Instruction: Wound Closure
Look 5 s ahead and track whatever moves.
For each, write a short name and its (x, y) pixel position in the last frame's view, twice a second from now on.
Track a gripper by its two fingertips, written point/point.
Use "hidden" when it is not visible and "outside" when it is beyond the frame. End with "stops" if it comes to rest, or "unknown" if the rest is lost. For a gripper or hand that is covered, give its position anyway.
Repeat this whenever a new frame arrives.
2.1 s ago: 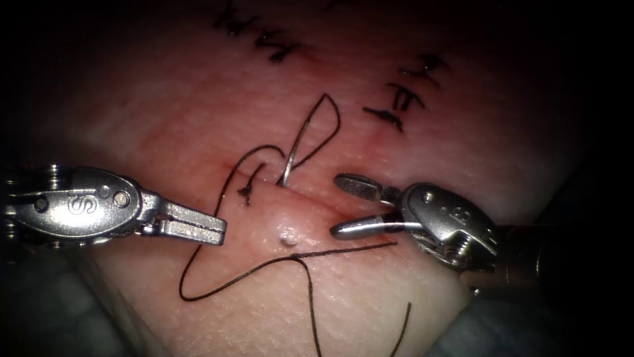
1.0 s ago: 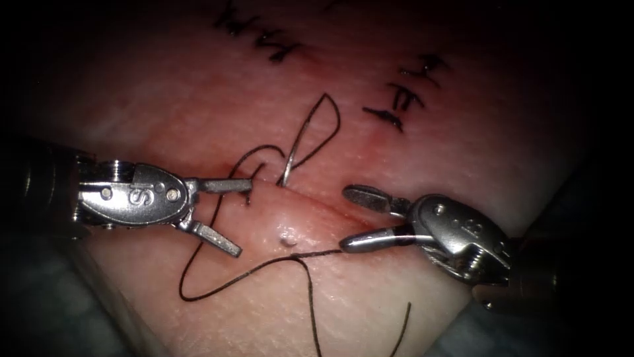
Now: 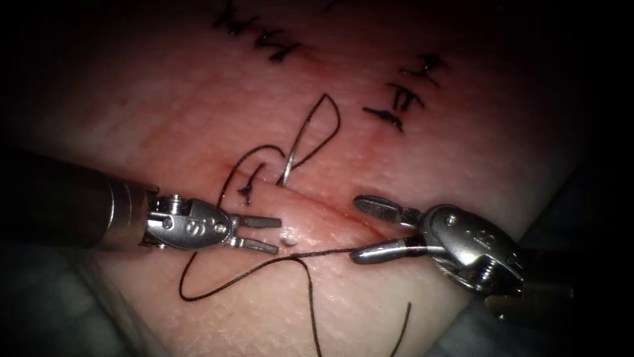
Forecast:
curved metal suture needle: (289, 191) (290, 193) (291, 194) (287, 201) (285, 194) (277, 199) (268, 198) (250, 163) (215, 114) (208, 40) hidden
long black suture thread: (277, 238) (278, 238) (280, 236) (278, 242) (276, 252) (269, 252) (258, 252) (257, 252) (262, 246) (265, 204) (278, 201)
short black thread scrap: (344, 251) (347, 251) (356, 249) (359, 253) (361, 254) (353, 249) (332, 244) (335, 249) (346, 255) stops
left gripper: (280, 222)/(277, 250) (295, 230)/(292, 257) (304, 230)/(301, 258) (303, 237)/(302, 255) (299, 230)/(299, 244) (290, 213)/(288, 225) (287, 189)/(285, 195) (270, 139)/(267, 147) (234, 82)/(230, 89) (210, 35)/(205, 47) outside
right gripper: (354, 201)/(351, 257) (354, 204)/(352, 258) (354, 207)/(351, 262) (354, 210)/(351, 266) (352, 215)/(350, 268) (341, 233)/(339, 285) (305, 240)/(297, 290) (304, 244)/(295, 293) stops

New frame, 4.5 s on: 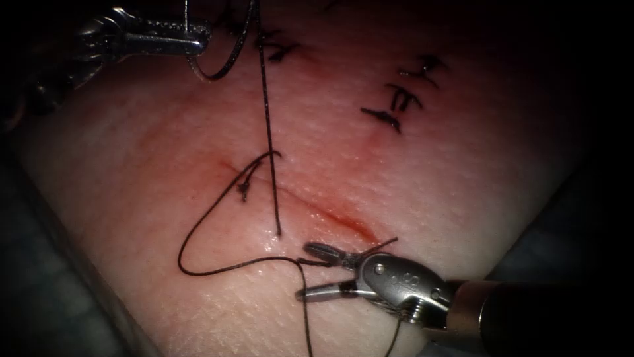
curved metal suture needle: (208, 40) hidden hidden hidden (152, 103) (136, 171) (103, 151) (103, 150) (103, 149) (106, 147) (107, 145)
long black suture thread: (265, 204) (278, 201) (292, 197) (303, 195) (305, 188) (294, 181) (285, 174) stops
short black thread scrap: (349, 257) (350, 257) (351, 257) (360, 251) (391, 227) (437, 208) (490, 202) (507, 246) (539, 264) (506, 221) (431, 190)
left gripper: (210, 35)/(205, 47) outside outside (162, 21)/(158, 34) (137, 151)/(134, 175) (124, 227)/(121, 250) (90, 200)/(88, 221) (90, 200)/(88, 221) (90, 198)/(88, 219) (93, 196)/(91, 217) (95, 192)/(94, 214)
right gripper: (303, 248)/(295, 296) (304, 248)/(296, 296) (306, 249)/(298, 296) (313, 241)/(306, 289) (342, 216)/(336, 267) (388, 195)/(382, 246) (451, 187)/(437, 233) (481, 237)/(469, 276) (520, 257)/(513, 301) (487, 214)/(481, 262) (413, 192)/(406, 237)

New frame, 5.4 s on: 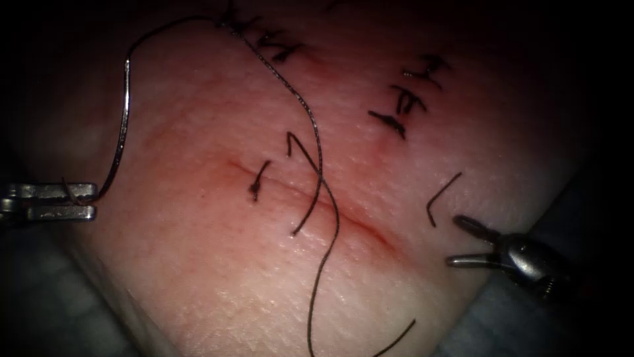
curved metal suture needle: (109, 143) (119, 144) (117, 143) (115, 142) (114, 141) (114, 140) (117, 140) (123, 139) (130, 137) (130, 136) (128, 131)
long black suture thread: (289, 172) (288, 170) (288, 170) (288, 170) (288, 170) (287, 170) (285, 171) (272, 177) (229, 195) (218, 195) (203, 212)
short black thread scrap: (439, 196) (439, 182) stops
left gripper: (97, 190)/(95, 212) (108, 192)/(106, 214) (106, 191)/(104, 214) (103, 191)/(101, 213) (102, 189)/(100, 212) (102, 189)/(100, 212) (105, 188)/(103, 212) (110, 188)/(108, 211) (119, 185)/(116, 208) (118, 184)/(116, 208) (115, 179)/(113, 202)
right gripper: (454, 219)/(446, 261) (521, 246)/(515, 288) (470, 193)/(465, 242) (381, 168)/(374, 213) (334, 177)/(327, 216) (306, 191)/(299, 230) (284, 209)/(280, 236) (264, 237)/(262, 246) (223, 290)/(221, 300) (181, 334)/(179, 345) outside

